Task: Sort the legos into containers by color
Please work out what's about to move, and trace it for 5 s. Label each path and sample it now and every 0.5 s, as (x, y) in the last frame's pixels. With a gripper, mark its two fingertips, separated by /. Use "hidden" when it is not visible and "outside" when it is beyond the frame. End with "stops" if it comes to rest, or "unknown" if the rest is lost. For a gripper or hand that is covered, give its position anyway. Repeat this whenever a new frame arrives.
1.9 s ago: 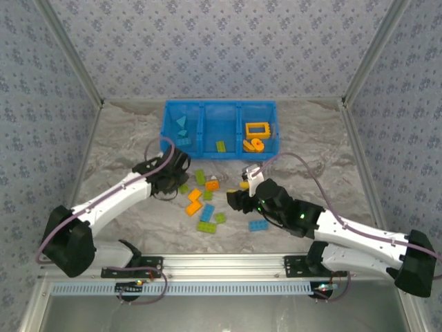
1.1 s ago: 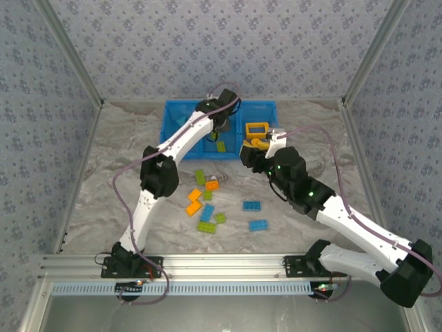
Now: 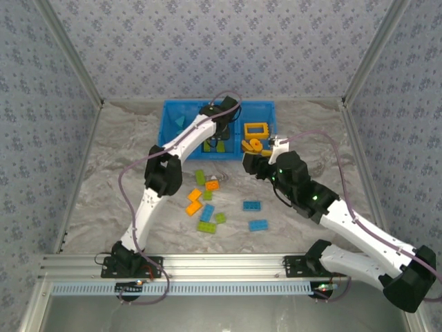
chunky orange brick: (212, 185) (212, 185) hidden hidden hidden hidden hidden hidden (266, 142) stops
robot's left gripper: (208, 135)/(219, 135) (198, 110)/(211, 107) (177, 156)/(189, 154) (178, 163)/(190, 161) (179, 165)/(191, 162) (200, 167)/(212, 167) (217, 172)/(229, 173) (218, 173)/(229, 174) (214, 175)/(225, 176) (212, 176)/(224, 177) (202, 202)/(214, 203)
robot's right gripper: (246, 154)/(262, 153) (219, 183)/(237, 180) (203, 185)/(222, 182) (205, 185)/(221, 183) (208, 186)/(220, 185) (233, 157)/(245, 157) (251, 135)/(262, 138) (257, 134)/(265, 142) (254, 133)/(265, 144) (257, 117)/(270, 128) (243, 191)/(256, 188)

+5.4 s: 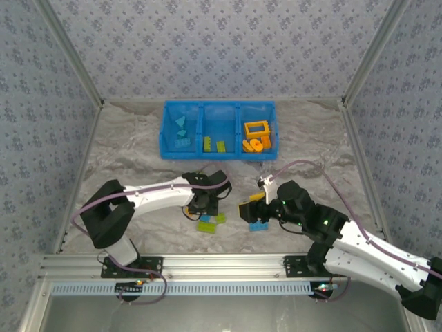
light blue brick: (207, 213) (208, 213) (205, 193) (191, 146) (188, 126) (191, 127) (192, 129) stops
robot's left gripper: (199, 210)/(211, 210) (201, 212)/(213, 213) (203, 202)/(210, 202) (180, 134)/(186, 132) (186, 124)/(192, 122) (187, 124)/(193, 122) (186, 131)/(194, 128) (176, 113)/(188, 109) (151, 153)/(165, 149) (154, 175)/(167, 174) (154, 180)/(165, 179)
robot's right gripper: (238, 207)/(250, 199) (236, 206)/(249, 199) (236, 203)/(249, 196) (224, 185)/(237, 179) (208, 155)/(223, 149) (198, 134)/(215, 128) (199, 138)/(215, 133) (199, 157)/(215, 152) (185, 199)/(202, 195) (183, 201)/(199, 205) (184, 203)/(199, 209)

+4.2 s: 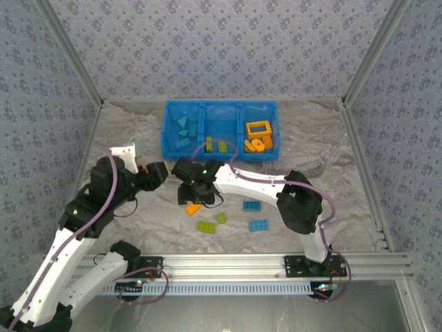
long orange brick: (193, 207) (193, 207) (193, 207) hidden hidden hidden (252, 135) stops
robot's left gripper: (153, 167)/(166, 165) (156, 176)/(167, 175) (151, 184)/(162, 183) (150, 187)/(161, 186) (164, 174)/(174, 173) (194, 175)/(205, 175) (200, 195)/(212, 197) (186, 222)/(204, 222) (181, 241)/(194, 225) (194, 238)/(203, 222) (195, 237)/(205, 219)
robot's right gripper: (185, 200)/(202, 200) (183, 202)/(199, 208) (186, 205)/(199, 211) (195, 205)/(202, 208) (232, 161)/(240, 164) (254, 136)/(261, 138) (247, 131)/(257, 134) (251, 125)/(264, 128) (243, 162)/(257, 157) (243, 186)/(257, 180) (244, 190)/(258, 183)

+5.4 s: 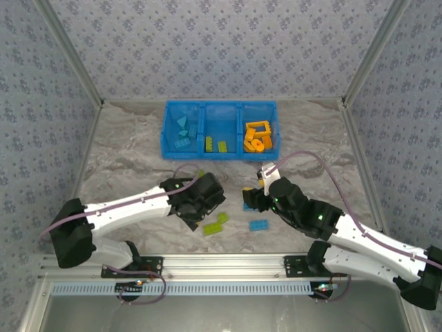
long green brick: (213, 228) (213, 228) (213, 229) hidden hidden hidden hidden hidden (222, 139) stops
robot's left gripper: (199, 222)/(218, 203) (196, 233)/(221, 226) (204, 232)/(224, 228) (203, 228)/(218, 226) (200, 201)/(216, 198) (210, 130)/(224, 126) (214, 131)/(226, 128) (214, 136)/(229, 132) (214, 136)/(229, 132) (203, 111)/(217, 106) (156, 168)/(168, 163)
robot's right gripper: (245, 189)/(259, 182) (248, 188)/(263, 182) (254, 191)/(268, 185) (268, 211)/(281, 205) (265, 208)/(277, 201) (254, 158)/(270, 157) (250, 143)/(265, 143) (249, 143)/(265, 143) (249, 143)/(265, 143) (239, 163)/(254, 160) (188, 197)/(203, 188)

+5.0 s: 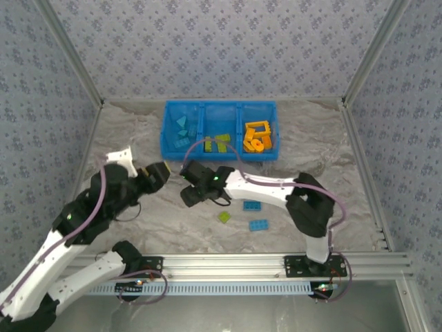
robot's left gripper: (156, 169)/(168, 165) (157, 193)/(165, 190) (160, 192)/(168, 189) (163, 190)/(171, 187) (178, 185)/(186, 184) (212, 178)/(223, 178) (214, 178)/(225, 179) (224, 186)/(238, 189) (243, 196)/(265, 201) (239, 202)/(264, 205) (240, 207)/(257, 209)
robot's right gripper: (188, 197)/(203, 188) (186, 200)/(201, 190) (185, 198)/(198, 189) (188, 198)/(199, 191) (207, 174)/(218, 169) (253, 137)/(264, 138) (254, 134)/(266, 135) (253, 129)/(268, 131) (287, 136)/(306, 139) (290, 164)/(309, 165) (289, 166)/(307, 167)

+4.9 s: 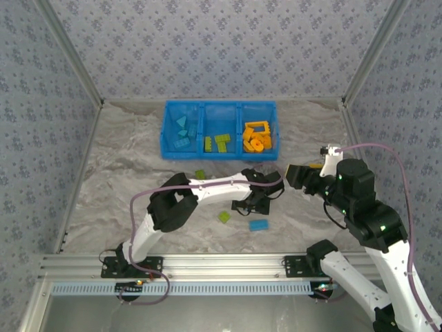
robot's left gripper: (240, 207)/(260, 210) (232, 199)/(247, 201) (174, 146)/(190, 141) (178, 135)/(187, 123) (185, 143)/(191, 130) (188, 150)/(192, 137) (189, 150)/(193, 133) (185, 135)/(190, 121) (177, 167)/(192, 163) (165, 187)/(178, 188) (155, 184)/(169, 186)
robot's right gripper: (289, 166)/(307, 167) (283, 168)/(300, 167) (225, 181)/(241, 174) (216, 172)/(233, 166) (219, 165)/(235, 161) (219, 164)/(235, 160) (218, 166)/(234, 161) (220, 172)/(236, 167) (213, 204)/(227, 194) (194, 186)/(209, 179) (199, 180)/(207, 176)

